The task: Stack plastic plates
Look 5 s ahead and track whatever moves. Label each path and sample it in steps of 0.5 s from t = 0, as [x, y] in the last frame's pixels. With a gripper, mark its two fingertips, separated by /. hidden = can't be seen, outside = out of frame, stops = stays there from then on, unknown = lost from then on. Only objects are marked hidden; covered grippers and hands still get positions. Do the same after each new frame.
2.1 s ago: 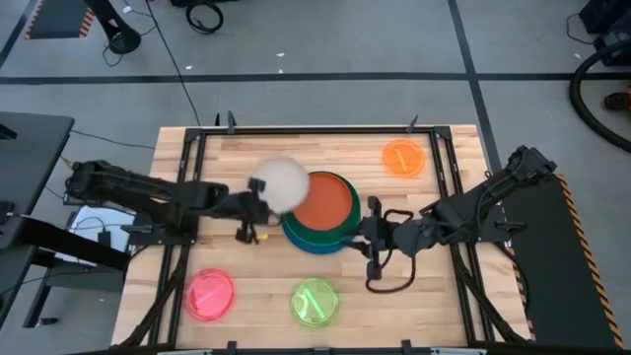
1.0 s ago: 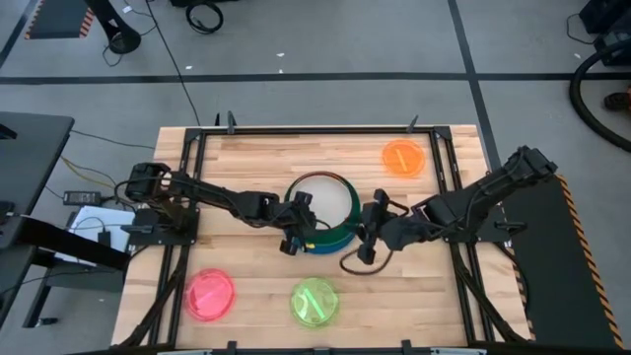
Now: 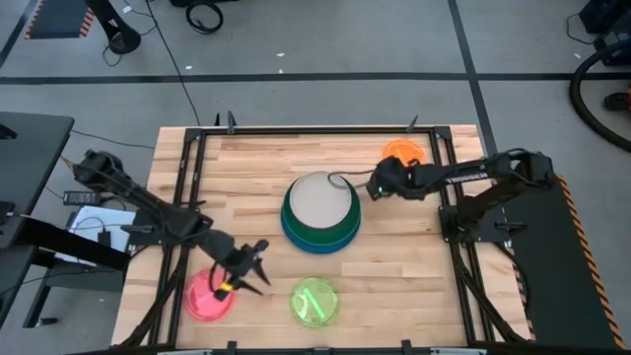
translucent orange plate: [403, 158] [403, 158] [403, 158] [405, 157] [377, 159] [338, 182] [321, 197] stops
robot's left gripper: [270, 286]/[263, 295] [266, 295]/[258, 305] [267, 294]/[260, 303] [268, 292]/[261, 302] [267, 292]/[260, 301] [240, 278]/[237, 288] [221, 271]/[220, 281] [229, 273]/[227, 284] [243, 277]/[242, 288] [250, 283]/[248, 295] [250, 285]/[249, 296]
robot's right gripper: [382, 175]/[389, 171] [381, 166]/[388, 162] [385, 165]/[392, 162] [387, 163]/[392, 162] [376, 164]/[376, 164] [328, 214]/[328, 214] [318, 216]/[318, 215] [316, 220]/[317, 213] [320, 275]/[323, 266] [323, 288]/[327, 280] [321, 281]/[323, 273]

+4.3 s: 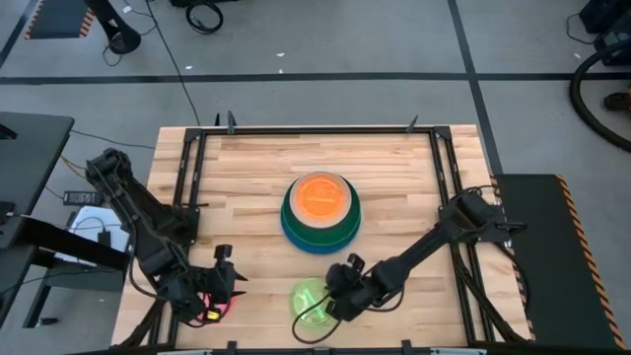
translucent green plate: [314, 302] [313, 303] [312, 303] [311, 275] [316, 214] [320, 195] [318, 197] [316, 201] stops
robot's left gripper: [248, 281]/[246, 292] [250, 285]/[249, 296] [250, 285]/[249, 296] [250, 287]/[249, 298] [242, 308]/[239, 320] [234, 320]/[231, 332] [229, 326]/[228, 337] [229, 309]/[231, 317] [236, 297]/[245, 305] [231, 297]/[239, 302] [228, 295]/[235, 300]
robot's right gripper: [325, 287]/[329, 279] [321, 284]/[324, 276] [318, 285]/[319, 279] [316, 271]/[316, 271] [331, 186]/[331, 186] [337, 180]/[337, 180] [336, 184]/[340, 182] [337, 179]/[347, 170] [339, 200]/[348, 190] [339, 204]/[348, 193] [339, 213]/[347, 202]

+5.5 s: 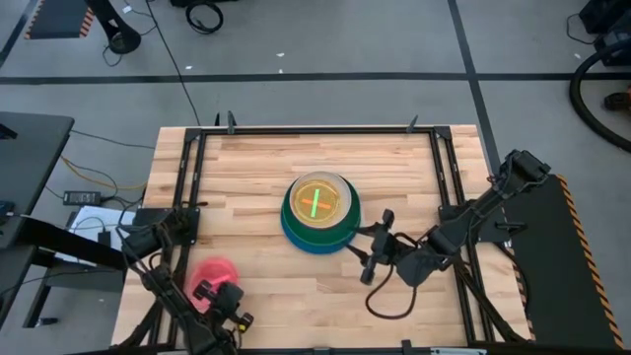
translucent pink plate: [213, 284] [254, 271] [311, 224] [320, 202] stops
robot's left gripper: [233, 292]/[234, 293] [265, 295]/[265, 295] [313, 248]/[313, 248] [328, 214]/[328, 214] [320, 224]/[320, 224] [324, 213]/[326, 222] [282, 185]/[284, 197] [250, 172]/[251, 182] [244, 183]/[245, 190] [246, 190]/[247, 197] [247, 198]/[248, 205]
robot's right gripper: [342, 242]/[348, 228] [342, 249]/[346, 235] [346, 264]/[348, 248] [384, 298]/[385, 280] [378, 290]/[380, 273] [355, 274]/[357, 257] [345, 205]/[346, 196] [370, 190]/[370, 189] [394, 204]/[394, 204] [391, 195]/[391, 194] [391, 195]/[391, 194]

